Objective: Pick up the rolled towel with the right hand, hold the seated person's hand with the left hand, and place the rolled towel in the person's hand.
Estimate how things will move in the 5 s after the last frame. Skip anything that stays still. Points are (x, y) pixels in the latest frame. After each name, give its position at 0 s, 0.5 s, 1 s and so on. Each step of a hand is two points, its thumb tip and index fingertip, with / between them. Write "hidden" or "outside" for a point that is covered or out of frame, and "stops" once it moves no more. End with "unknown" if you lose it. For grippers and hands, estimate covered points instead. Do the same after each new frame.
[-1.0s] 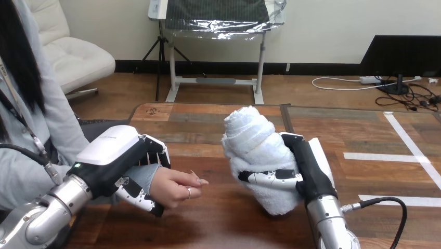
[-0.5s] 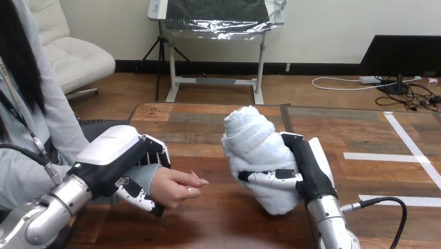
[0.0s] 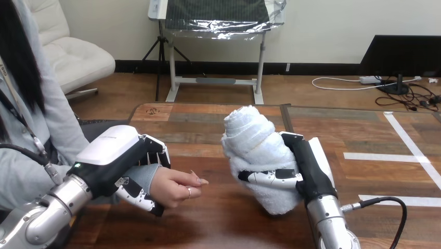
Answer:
rolled white towel: (262, 160) (262, 160) (262, 160) (260, 161) (253, 164) (245, 166) (238, 164) (234, 163) stops
left robot hand: (160, 213)/(168, 168) (160, 213)/(168, 167) (160, 213)/(168, 167) (160, 212)/(169, 166) (163, 209)/(171, 163) (165, 206)/(172, 158) (168, 201)/(172, 151) (170, 197)/(174, 145) (173, 196)/(177, 142) (177, 194)/(180, 139) (180, 194)/(184, 137)
right robot hand: (239, 176)/(252, 142) (239, 175)/(252, 141) (239, 176)/(252, 141) (237, 177)/(250, 142) (232, 181)/(243, 145) (225, 185)/(233, 146) (221, 186)/(226, 144) (219, 187)/(222, 142) (218, 189)/(221, 141) (216, 190)/(221, 140) (215, 192)/(221, 139)
person's hand: (206, 182)/(198, 190) (205, 182)/(198, 189) (206, 181)/(198, 189) (206, 176)/(206, 191) (210, 167)/(220, 196) (209, 158)/(227, 199) (199, 144)/(229, 192) (194, 135)/(229, 184) (194, 135)/(228, 175) (195, 134)/(226, 167) (195, 135)/(225, 162)

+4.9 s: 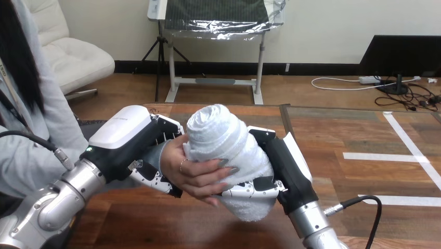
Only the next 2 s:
person's hand: (195, 135)/(225, 162) (194, 136)/(223, 160) (193, 136)/(223, 161) (194, 137)/(223, 155) (195, 137)/(223, 152)

